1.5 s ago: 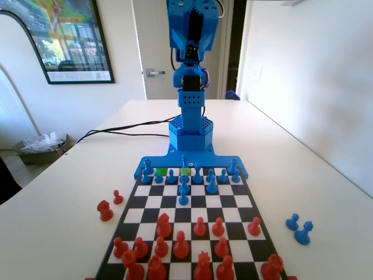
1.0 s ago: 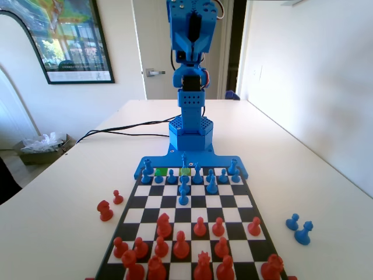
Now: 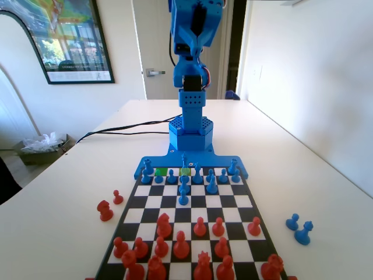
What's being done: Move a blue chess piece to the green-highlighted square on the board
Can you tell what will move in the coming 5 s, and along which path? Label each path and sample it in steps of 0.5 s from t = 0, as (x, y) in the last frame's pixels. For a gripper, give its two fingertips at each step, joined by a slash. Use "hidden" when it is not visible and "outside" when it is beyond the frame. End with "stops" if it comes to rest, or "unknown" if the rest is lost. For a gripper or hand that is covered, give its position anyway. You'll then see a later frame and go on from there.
gripper: (196, 69)/(196, 69) (200, 77)/(200, 77) (204, 99)/(204, 99) (212, 127)/(212, 127) (202, 118)/(202, 118) (191, 127)/(191, 126) (190, 148)/(191, 146) (191, 157)/(192, 154) (187, 159)/(189, 156) (187, 164)/(189, 161) (186, 166)/(188, 162)

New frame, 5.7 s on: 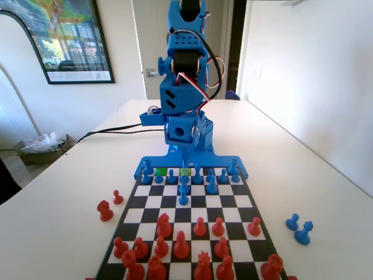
blue chess king: (185, 166) (185, 166) (185, 165) (185, 163) (183, 156) (176, 149) (169, 149) (163, 153) (159, 159) (159, 164) (160, 164)
gripper: (187, 168)/(189, 165) (186, 171)/(188, 168) (186, 172)/(188, 169) (186, 172)/(187, 170) (184, 159)/(185, 157) (174, 155)/(176, 153) (169, 156)/(170, 154) (159, 161)/(161, 160) (155, 170)/(157, 168) (157, 173)/(159, 171) (157, 173)/(159, 172)

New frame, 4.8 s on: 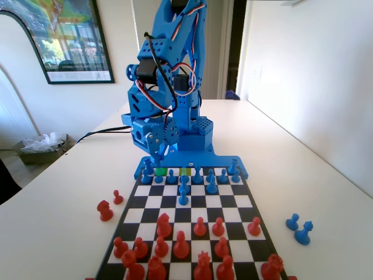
gripper: (156, 173)/(159, 172) (160, 170)/(163, 168) (156, 162)/(161, 159) (150, 148)/(154, 146) (144, 159)/(149, 157) (145, 161)/(151, 159) (151, 162)/(157, 160) (149, 160)/(154, 158) (149, 166)/(154, 164) stops

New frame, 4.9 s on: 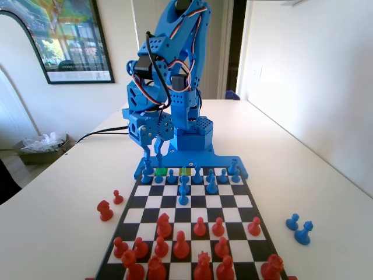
blue chess rook: (148, 167) (148, 167) (148, 167) (148, 167) (148, 167) (148, 167) (147, 167) (147, 167) (148, 167) (148, 167) (151, 160)
gripper: (151, 169)/(156, 167) (153, 169)/(158, 166) (151, 166)/(156, 164) (148, 166)/(153, 164) (147, 167)/(152, 166) (144, 172)/(150, 169) (143, 175)/(148, 173) (141, 178)/(147, 176) (144, 178)/(149, 177) (145, 179)/(148, 178) (150, 172)/(153, 170)

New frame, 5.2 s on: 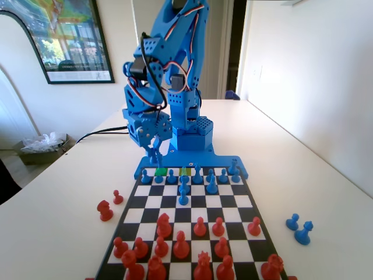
blue chess rook: (153, 157) (156, 146) (173, 148) (179, 159) (174, 162) (174, 163) (174, 163) (172, 163) stops
gripper: (152, 165)/(155, 164) (158, 154)/(161, 153) (172, 159)/(174, 157) (177, 172)/(179, 170) (171, 173)/(173, 171) (173, 174)/(174, 173) (171, 173)/(173, 171) (171, 174)/(173, 172) stops

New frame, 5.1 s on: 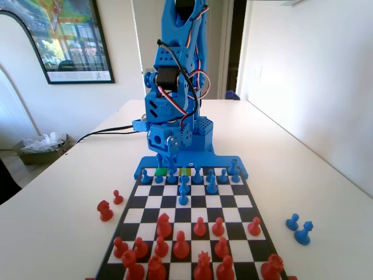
gripper: (170, 176)/(172, 175) (170, 178)/(172, 176) (171, 178)/(174, 175) (177, 176)/(181, 172) (185, 169)/(187, 165) (193, 153)/(193, 153) (196, 133)/(197, 133) (197, 111)/(198, 111) (191, 96)/(191, 96) (192, 83)/(192, 83) (188, 73)/(188, 73)

